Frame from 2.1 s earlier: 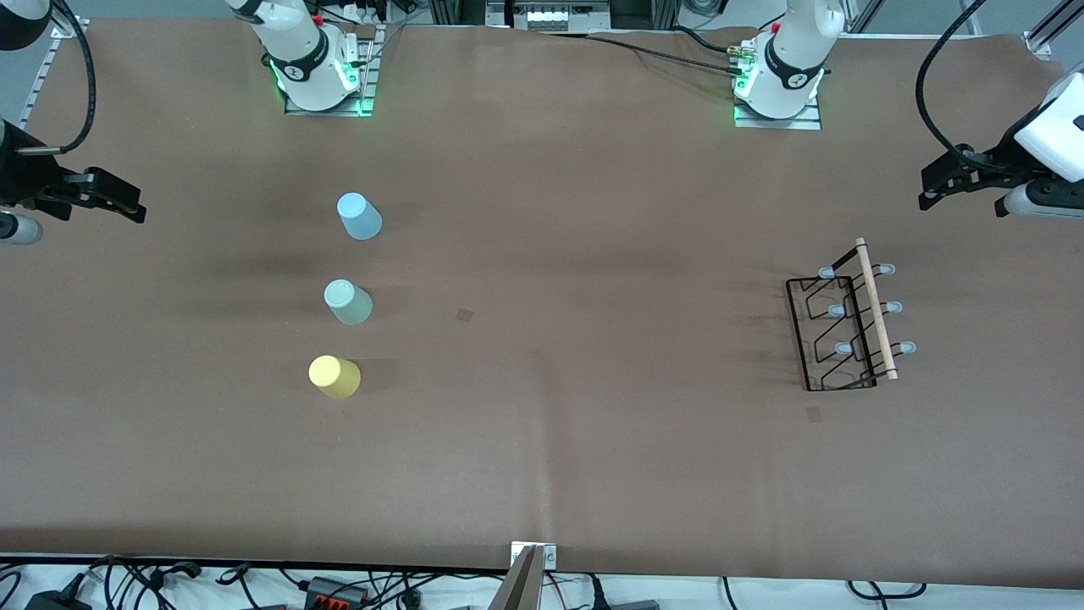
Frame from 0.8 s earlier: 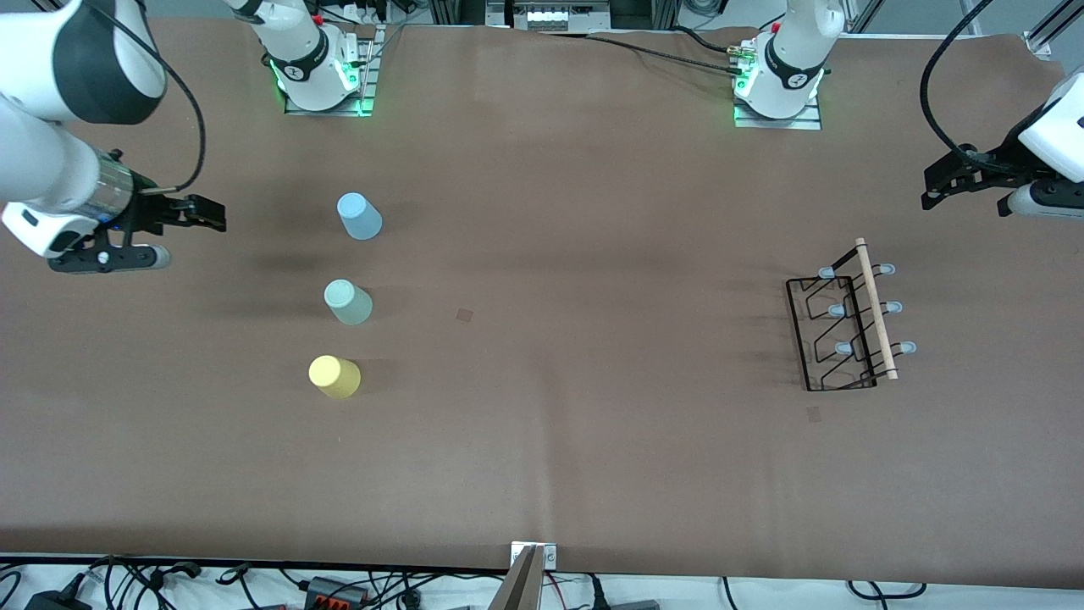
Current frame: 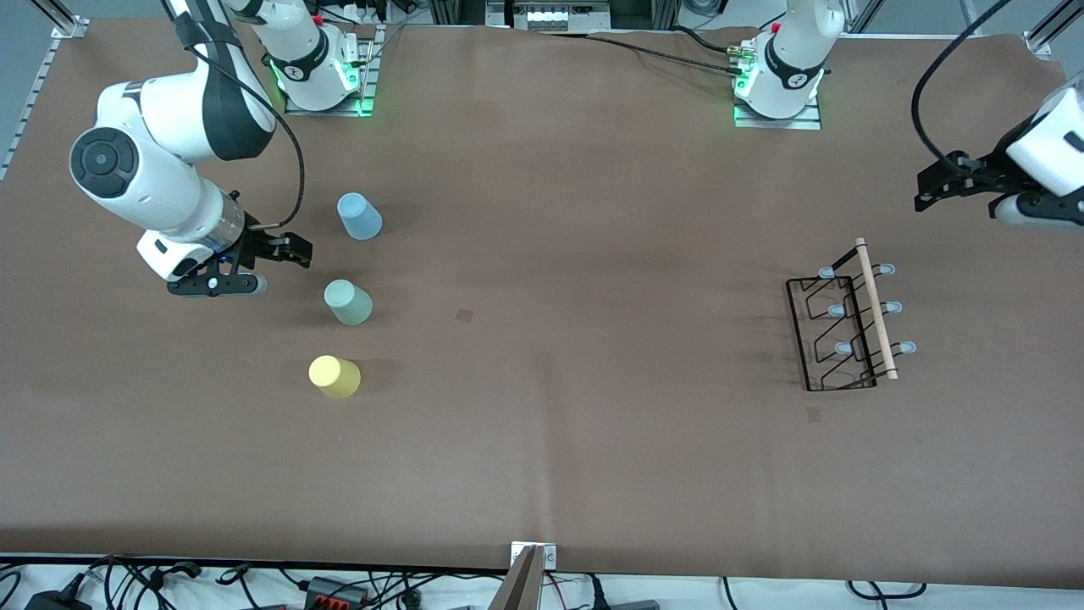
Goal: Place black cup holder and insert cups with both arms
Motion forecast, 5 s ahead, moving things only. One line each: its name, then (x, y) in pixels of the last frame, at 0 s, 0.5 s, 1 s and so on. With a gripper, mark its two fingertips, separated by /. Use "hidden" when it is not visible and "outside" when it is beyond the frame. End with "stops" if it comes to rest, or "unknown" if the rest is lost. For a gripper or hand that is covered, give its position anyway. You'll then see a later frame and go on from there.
black wire cup holder: (847, 324) (847, 324) (847, 324) (847, 324) (846, 324) (847, 324) (853, 328) (803, 321) (689, 300) (625, 297) (599, 293)
pale green cup: (347, 302) (347, 302) (347, 302) (347, 302) (347, 302) (347, 302) (347, 303) (341, 294) (317, 253) (327, 243) (331, 240)
robot's left gripper: (920, 205)/(988, 210) (905, 213)/(968, 218) (894, 266)/(954, 270) (863, 292)/(913, 295) (859, 297)/(882, 298) (866, 302)/(874, 303) (876, 307)/(886, 308) (824, 298)/(834, 299) (695, 271)/(705, 272) (615, 273)/(624, 274) (597, 273)/(606, 274)
robot's right gripper: (253, 265)/(304, 263) (263, 277)/(313, 276) (301, 289)/(348, 286) (313, 293)/(357, 290) (321, 295)/(365, 291) (321, 297)/(365, 295) (327, 300)/(357, 298) (318, 290)/(350, 287) (289, 243)/(325, 240) (306, 232)/(341, 227) (306, 232)/(341, 228)

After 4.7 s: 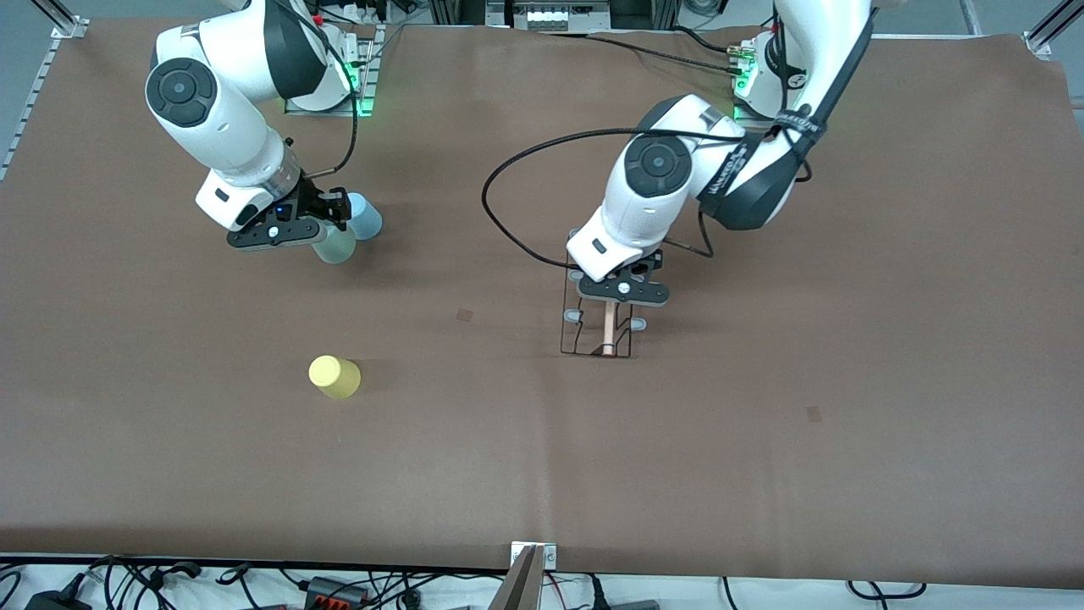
pale green cup: (330, 239) (332, 240) (387, 222) (451, 200) (512, 197) (554, 213) (571, 221) (574, 236) stops
robot's left gripper: (607, 271)/(616, 272) (594, 269)/(603, 270) (588, 270)/(626, 275) (684, 277)/(743, 281) (826, 285)/(890, 290) (899, 261)/(968, 271) (899, 247)/(967, 259) (907, 227)/(974, 237) (931, 212)/(1002, 220) (921, 214)/(991, 223) (921, 214)/(991, 223)
robot's right gripper: (304, 232)/(340, 227) (306, 232)/(341, 228) (326, 221)/(361, 223) (403, 189)/(436, 197) (508, 177)/(540, 189) (542, 199)/(572, 213) (560, 202)/(590, 216) (550, 207)/(593, 227) (475, 245)/(523, 265) (345, 301)/(397, 314) (286, 349)/(336, 352)

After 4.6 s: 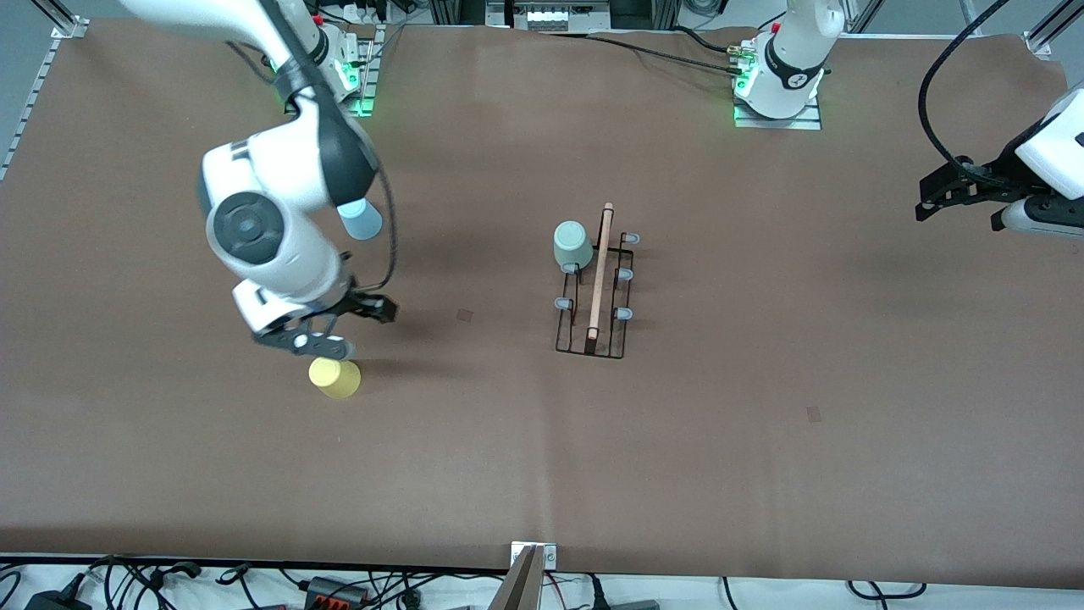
yellow cup: (334, 376) (334, 376) (334, 376) (331, 378) (330, 349) (423, 279) (471, 278) (514, 286) (556, 294) (563, 306) (566, 311)
robot's right gripper: (326, 308)/(379, 319) (283, 353)/(331, 355) (289, 370)/(336, 370) (307, 378)/(341, 377) (301, 354)/(338, 352) (398, 265)/(435, 275) (492, 252)/(526, 265) (523, 280)/(557, 292) (537, 283)/(570, 295) (541, 285)/(576, 296) (525, 289)/(572, 305)

